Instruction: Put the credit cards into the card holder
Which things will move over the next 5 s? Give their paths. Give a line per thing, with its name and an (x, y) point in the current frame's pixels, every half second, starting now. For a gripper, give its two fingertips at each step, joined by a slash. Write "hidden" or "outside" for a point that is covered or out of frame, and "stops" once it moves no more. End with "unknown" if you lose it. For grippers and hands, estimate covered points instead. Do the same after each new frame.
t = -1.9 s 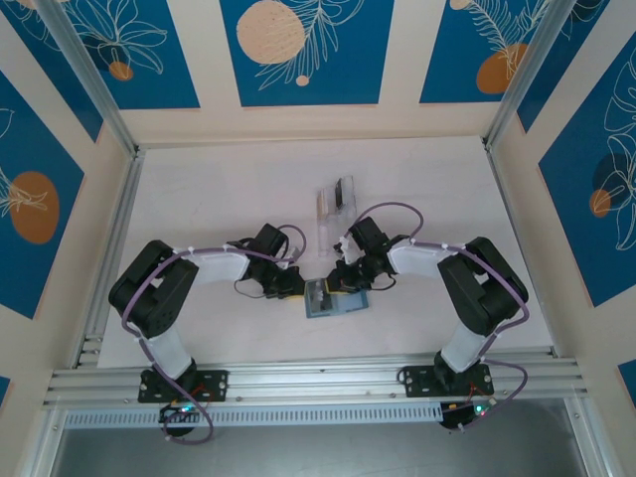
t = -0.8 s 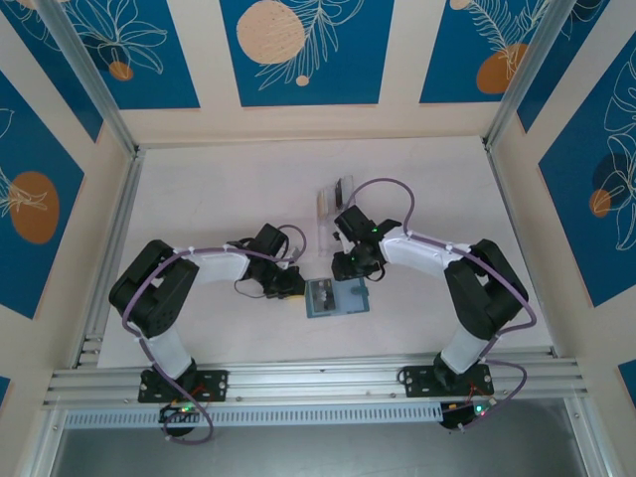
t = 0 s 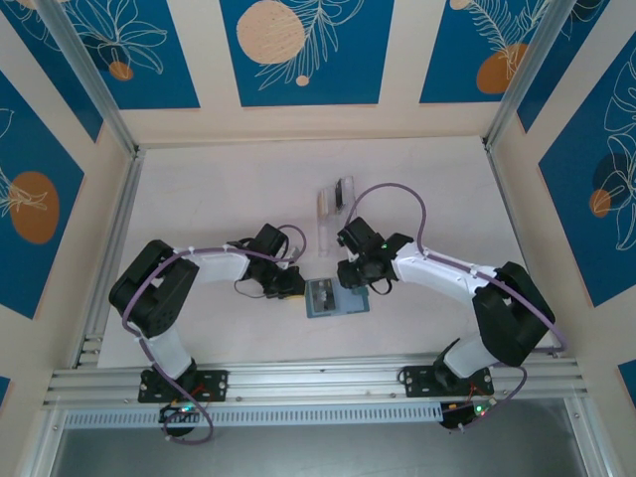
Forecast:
robot's right gripper: (345, 278)/(353, 276) (347, 287)/(358, 283) (346, 283)/(356, 280) (346, 281)/(351, 280) (348, 281)/(348, 281) (337, 276)/(338, 276) (333, 283)/(342, 279) (332, 293)/(346, 288) (337, 300)/(353, 295) (316, 297)/(332, 292) (307, 299)/(324, 296)

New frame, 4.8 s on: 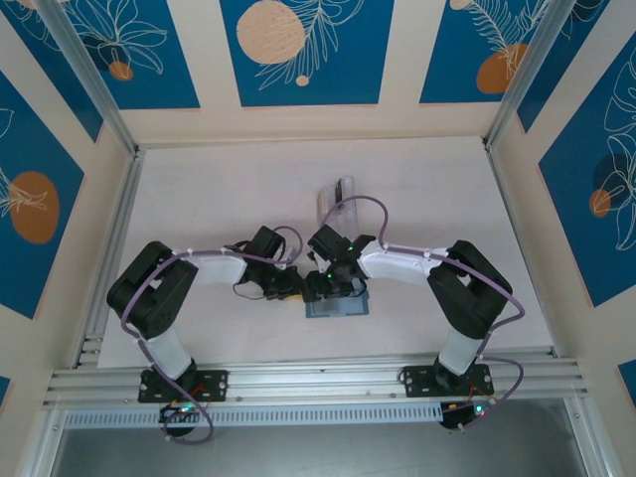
robot's left gripper: (304, 296)/(306, 296) (304, 296)/(307, 295) (303, 295)/(306, 294) (296, 292)/(299, 290) (288, 258)/(292, 256) (307, 235)/(311, 233) (315, 243)/(320, 240) stops
robot's right gripper: (308, 298)/(325, 295) (307, 297)/(324, 296) (307, 293)/(325, 292) (310, 280)/(328, 279) (332, 213)/(348, 214) (332, 193)/(349, 193) (332, 192)/(348, 190) (328, 193)/(344, 191) (328, 191)/(342, 191) (332, 189)/(342, 190) (336, 189)/(343, 190)

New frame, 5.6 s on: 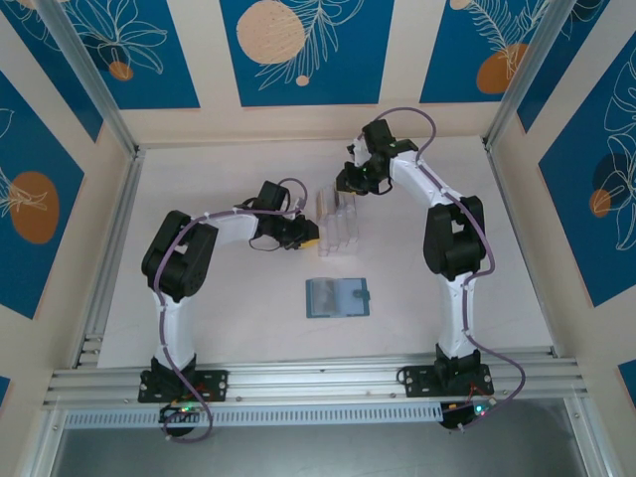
robot's left gripper: (318, 242)/(322, 239) (318, 238)/(322, 236) (318, 214)/(321, 211) (318, 220)/(321, 218) (318, 227)/(322, 224) (319, 227)/(322, 224) (319, 227)/(322, 224) (320, 223)/(323, 221) (324, 212)/(327, 209) (334, 198)/(337, 195) (339, 201)/(342, 198)

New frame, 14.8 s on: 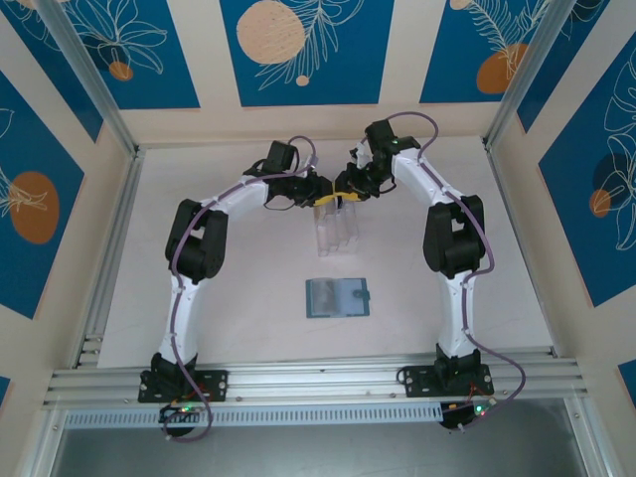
robot's left gripper: (333, 199)/(337, 196) (333, 198)/(336, 195) (332, 198)/(335, 195) (331, 198)/(335, 195) (333, 198)/(336, 195) (326, 200)/(329, 196) (322, 193)/(323, 192) (330, 198)/(331, 197) (335, 198)/(336, 197) stops

